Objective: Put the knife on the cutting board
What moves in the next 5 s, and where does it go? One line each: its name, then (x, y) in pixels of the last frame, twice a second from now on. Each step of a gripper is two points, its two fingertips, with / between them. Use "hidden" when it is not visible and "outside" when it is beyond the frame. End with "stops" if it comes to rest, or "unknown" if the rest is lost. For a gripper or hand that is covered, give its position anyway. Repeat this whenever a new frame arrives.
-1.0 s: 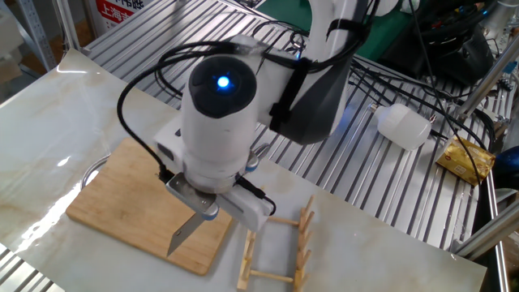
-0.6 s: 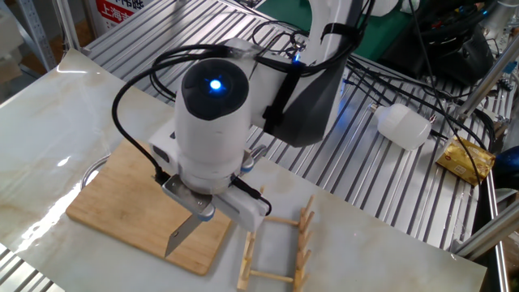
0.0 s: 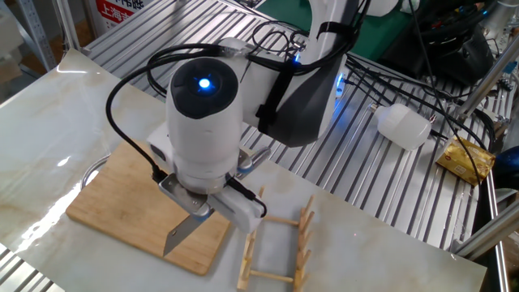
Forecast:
steel cleaver knife: (208, 205) (208, 205) (200, 200) (192, 201) (182, 203) (181, 205) (180, 207) (178, 209) (172, 218) (170, 220) (168, 222)
gripper: (207, 211)/(207, 212) (207, 211)/(207, 211) (199, 205)/(199, 205) (184, 201)/(184, 201) (181, 206)/(181, 206) (181, 208)/(181, 209) (180, 210)/(180, 210) (180, 210)/(180, 210) (180, 210)/(180, 210) (180, 210)/(180, 210) (160, 201)/(189, 221)

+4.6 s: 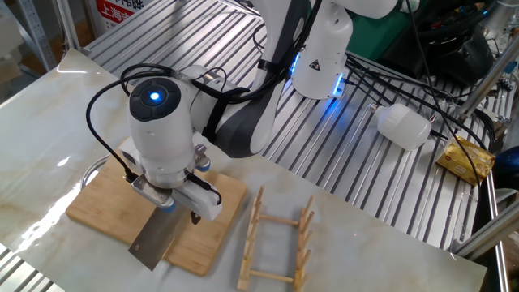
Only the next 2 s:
gripper: (166, 201)/(194, 219) (158, 201)/(188, 220) (157, 199)/(187, 219) (156, 191)/(186, 212) (159, 185)/(189, 206)

